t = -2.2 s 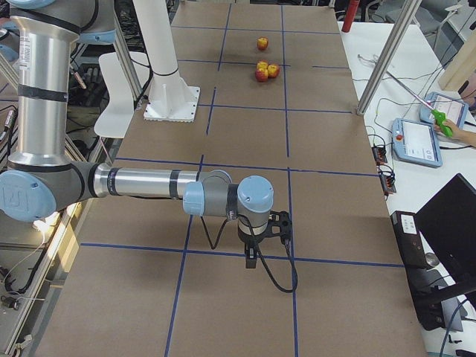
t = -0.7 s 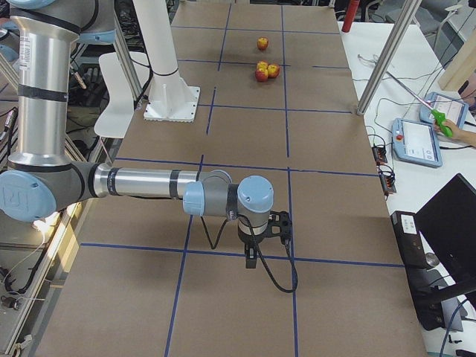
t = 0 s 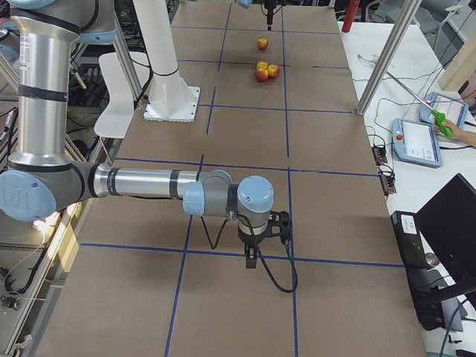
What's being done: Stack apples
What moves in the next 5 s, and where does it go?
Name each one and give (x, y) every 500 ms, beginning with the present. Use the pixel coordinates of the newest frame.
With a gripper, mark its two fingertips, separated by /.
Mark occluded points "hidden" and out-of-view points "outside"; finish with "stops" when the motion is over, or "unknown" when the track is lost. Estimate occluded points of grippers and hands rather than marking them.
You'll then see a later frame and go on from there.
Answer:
red-yellow apple: (263, 44) (263, 44) (263, 44) (264, 44) (268, 46) (270, 49) (267, 58) (267, 60) stops
right gripper: (269, 30)/(269, 25) (267, 36)/(267, 31) (264, 42)/(265, 37) (264, 46)/(264, 42) (269, 48)/(268, 43) (271, 52)/(270, 46) (268, 61)/(267, 55) (267, 63)/(267, 57) (267, 64)/(266, 58) (267, 64)/(266, 57) (268, 58)/(267, 51)

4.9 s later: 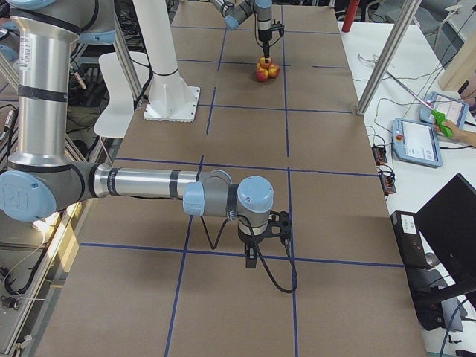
right gripper: (267, 62)/(266, 56) (271, 43)/(270, 37) (274, 30)/(273, 25) outside outside outside outside outside outside outside outside

